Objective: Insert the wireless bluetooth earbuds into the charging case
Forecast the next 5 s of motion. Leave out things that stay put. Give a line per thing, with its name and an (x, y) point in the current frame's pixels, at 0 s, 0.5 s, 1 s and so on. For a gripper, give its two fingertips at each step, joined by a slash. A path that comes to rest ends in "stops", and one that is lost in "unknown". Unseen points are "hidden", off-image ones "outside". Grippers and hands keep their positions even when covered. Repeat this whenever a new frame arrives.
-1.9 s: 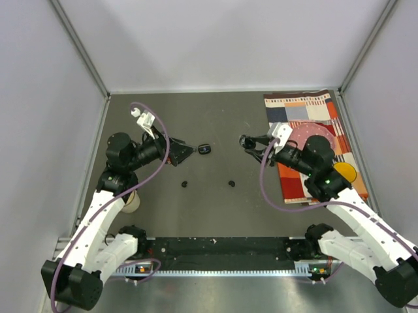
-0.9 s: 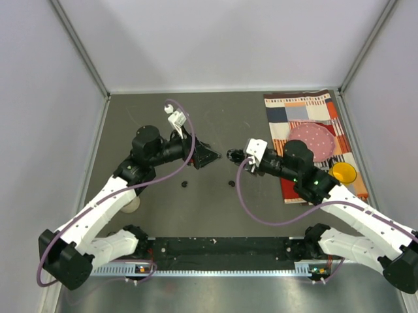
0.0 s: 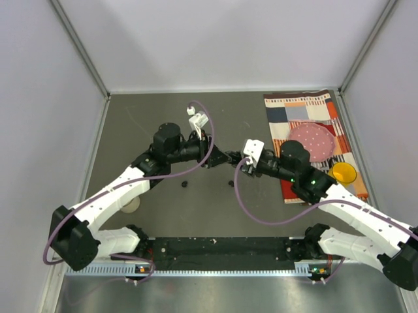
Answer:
black charging case: (233, 157) (230, 156) (218, 153) (209, 148) (206, 146) (205, 147) (204, 149) (204, 148) (204, 147) stops
robot's left gripper: (227, 155)/(231, 158) (226, 154)/(229, 157) (212, 152)/(215, 156) (202, 149)/(205, 154) (200, 146)/(204, 152) (201, 146)/(205, 151) (201, 147)/(205, 153) (200, 147)/(205, 153) (199, 143)/(209, 154) (201, 138)/(210, 148) (206, 137)/(213, 146)
robot's right gripper: (233, 162)/(236, 153) (232, 161)/(235, 152) (229, 158)/(244, 135) (221, 129)/(229, 127) (215, 132)/(214, 142) (206, 143)/(206, 150) (205, 141)/(205, 151) (205, 142)/(205, 148) (205, 140)/(205, 146) stops

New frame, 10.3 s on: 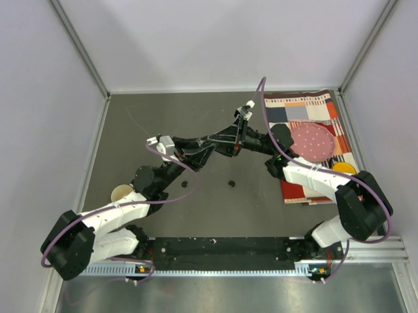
black charging case: (206, 142) (208, 149) (212, 158) (212, 160) (212, 162) (214, 164) (210, 162) (207, 159) (205, 156) (203, 155) (201, 155)
robot's left gripper: (213, 137)/(217, 142) (213, 145)/(216, 151) (219, 154)/(221, 161) (221, 156)/(223, 163) (222, 157)/(223, 164) (221, 160)/(222, 168) (218, 160)/(220, 167) (214, 156)/(217, 164) (212, 151)/(215, 158) stops
robot's right gripper: (207, 139)/(206, 144) (218, 129)/(222, 132) (220, 153)/(226, 143) (216, 160)/(222, 150) (215, 161)/(221, 151) (214, 156)/(220, 147) (213, 150)/(220, 142) (217, 145)/(226, 136) (214, 155)/(219, 149) (207, 155)/(209, 154) (205, 154)/(205, 154)

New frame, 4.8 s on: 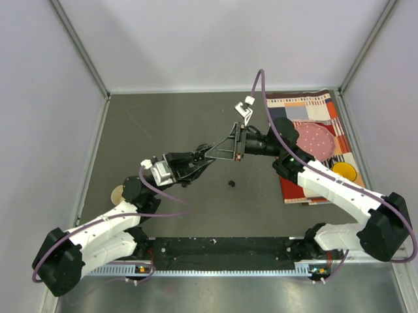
black charging case: (202, 155) (201, 156) (200, 156) (200, 156) (199, 155) (199, 155) (199, 155) (188, 152) (183, 154) (189, 158) (192, 159)
robot's left gripper: (211, 151)/(214, 158) (210, 150)/(213, 157) (208, 149)/(213, 157) (207, 149)/(211, 156) (206, 149)/(210, 155) (206, 149)/(210, 156) (206, 149)/(210, 156) (195, 147)/(200, 153) (186, 150)/(190, 156) (196, 157)/(199, 163) (197, 158)/(200, 164)
robot's right gripper: (205, 154)/(205, 154) (205, 154)/(205, 154) (205, 153)/(205, 154) (205, 152)/(205, 153) (204, 152)/(204, 153) (204, 152)/(204, 153) (204, 153)/(205, 154) (219, 145)/(223, 145) (233, 162)/(238, 163) (236, 180)/(240, 180) (234, 181)/(237, 182)

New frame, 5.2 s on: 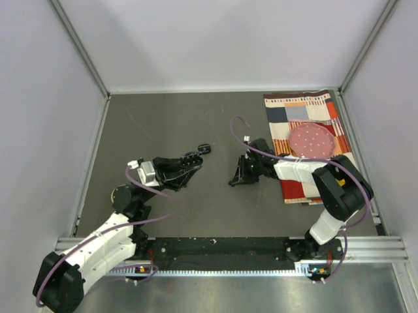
black charging case: (192, 159) (192, 159) (192, 159) (192, 159) (193, 159) (193, 159) (193, 159) (193, 159) (194, 159) (201, 166) (206, 171)
black earbud: (232, 184) (230, 183) (230, 183) (230, 184) (230, 185) (230, 185) (230, 185) (229, 182) (229, 172) (232, 156) (224, 170)
robot's left gripper: (197, 158)/(200, 164) (197, 158)/(200, 164) (197, 158)/(200, 164) (198, 157)/(201, 164) (198, 158)/(201, 164) (198, 158)/(201, 164) (198, 158)/(201, 164) (198, 158)/(201, 164) (198, 158)/(201, 164) (206, 165)/(208, 172) (211, 170)/(212, 177)
robot's right gripper: (233, 182)/(236, 182) (230, 181)/(233, 182) (230, 181)/(231, 181) (230, 181)/(231, 181) (229, 182)/(232, 182) (229, 182)/(231, 182) (229, 183)/(231, 183) (230, 183)/(231, 184) (231, 171)/(231, 171) (237, 149)/(237, 149) (225, 173)/(225, 173)

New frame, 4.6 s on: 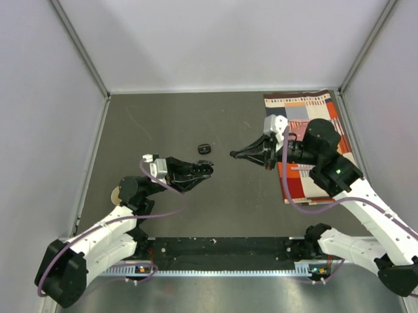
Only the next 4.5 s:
black charging case: (203, 168) (207, 171) (210, 173) (208, 172) (206, 169) (206, 167) (203, 165) (191, 160) (180, 158) (177, 160)
black earbud: (233, 154) (221, 176) (218, 175) (214, 174) (211, 172) (210, 169) hidden hidden hidden hidden
robot's left gripper: (208, 167)/(209, 174) (212, 171)/(213, 178) (214, 174)/(214, 181) (214, 173)/(215, 180) (213, 171)/(214, 178) (212, 167)/(213, 174) (209, 165)/(211, 171) (198, 159)/(201, 165) (182, 155)/(187, 161) (181, 157)/(186, 163)
robot's right gripper: (235, 153)/(235, 153) (223, 175)/(223, 175) (219, 174)/(219, 174) (215, 174)/(215, 174) (213, 172)/(213, 171) (212, 172)/(213, 164) (221, 165)/(225, 150) (232, 133)/(246, 126) (212, 160)/(219, 162) (181, 171)/(188, 172)

